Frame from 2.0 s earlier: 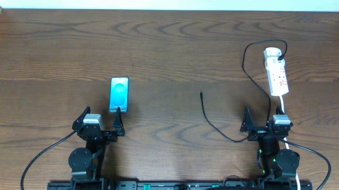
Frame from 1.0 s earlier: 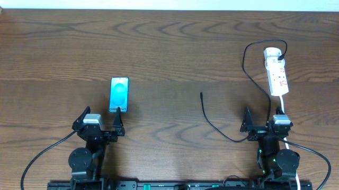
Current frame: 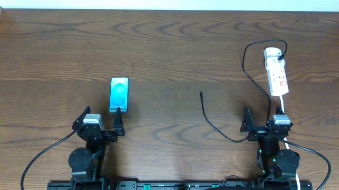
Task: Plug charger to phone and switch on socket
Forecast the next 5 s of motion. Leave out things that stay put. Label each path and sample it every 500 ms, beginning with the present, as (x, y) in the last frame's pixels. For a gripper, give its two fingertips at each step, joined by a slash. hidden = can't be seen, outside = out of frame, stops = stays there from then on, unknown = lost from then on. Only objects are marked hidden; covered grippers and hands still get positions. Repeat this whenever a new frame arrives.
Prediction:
robot's left gripper: (90, 108)/(119, 110) (90, 108)/(119, 110) (90, 108)/(119, 110) (88, 106)/(116, 107) (88, 79)/(117, 77) (96, 82)/(122, 76) (97, 89)/(123, 82) (96, 86)/(121, 79) (98, 88)/(123, 82) (105, 85)/(130, 83) (103, 88)/(128, 86)

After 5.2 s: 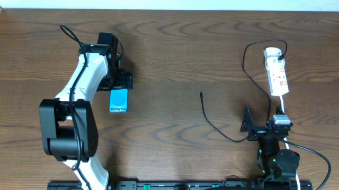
robot's left gripper: (104, 89)/(128, 87) (105, 95)/(129, 93) (105, 96)/(129, 94) (108, 95)/(131, 94) stops

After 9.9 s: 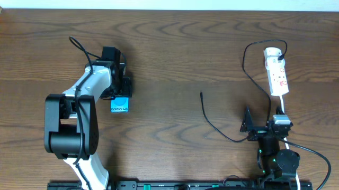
blue Galaxy phone: (120, 94) (120, 95) (120, 95) (123, 88) (126, 81) (128, 75) (128, 70) (129, 65) (129, 63) (127, 66) (121, 80)
robot's left gripper: (113, 94)/(129, 94) (113, 94)/(129, 94) (113, 94)/(129, 94) (112, 92)/(128, 92) (117, 82)/(134, 79) (131, 77)/(143, 66) (134, 78)/(137, 59) (130, 75)/(127, 54) (132, 74)/(128, 53) (130, 75)/(126, 54) (120, 88)/(120, 69)

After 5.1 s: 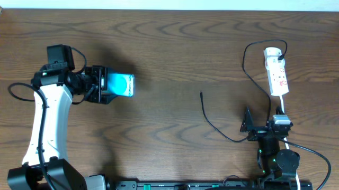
blue Galaxy phone: (119, 84) (118, 90) (117, 93) (117, 92) (117, 91) (117, 91) (118, 91) (125, 91) (132, 91) (139, 91) (142, 90)
robot's left gripper: (117, 94)/(118, 74) (112, 99)/(118, 82) (110, 100)/(118, 83) (110, 98)/(118, 81) (110, 98)/(118, 81) (110, 98)/(118, 81) (111, 98)/(119, 81) (116, 99)/(122, 82) (129, 98)/(136, 81) (135, 99)/(142, 82) (140, 98)/(146, 80)
robot's right gripper: (247, 107)/(275, 107) (247, 107)/(276, 107) (248, 107)/(277, 108) (248, 105)/(278, 105) (246, 90)/(275, 89) (227, 64)/(247, 66) (189, 67)/(200, 71) (164, 77)/(176, 79) (159, 80)/(172, 81) (154, 85)/(167, 85) (151, 88)/(163, 87)

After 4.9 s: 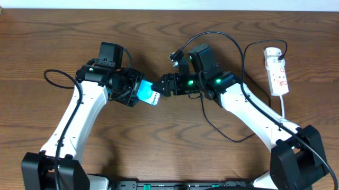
blue Galaxy phone: (142, 90) (142, 89) (143, 90) (142, 89) (144, 89) (144, 89) (145, 90) (147, 90) stops
robot's left gripper: (139, 98)/(146, 80) (142, 97)/(148, 80) (143, 98)/(149, 80) (144, 97)/(150, 80) (145, 98)/(149, 80) (145, 98)/(150, 80) (146, 99)/(150, 80) (148, 99)/(152, 81) (148, 99)/(152, 81) (149, 96)/(152, 82) (151, 89)/(151, 88)
robot's right gripper: (152, 88)/(164, 87) (149, 91)/(160, 90) (151, 90)/(159, 90) (149, 92)/(157, 91) (150, 91)/(158, 90) (151, 90)/(159, 89) (153, 89)/(159, 88) (152, 89)/(159, 89) (154, 89)/(156, 89) stops

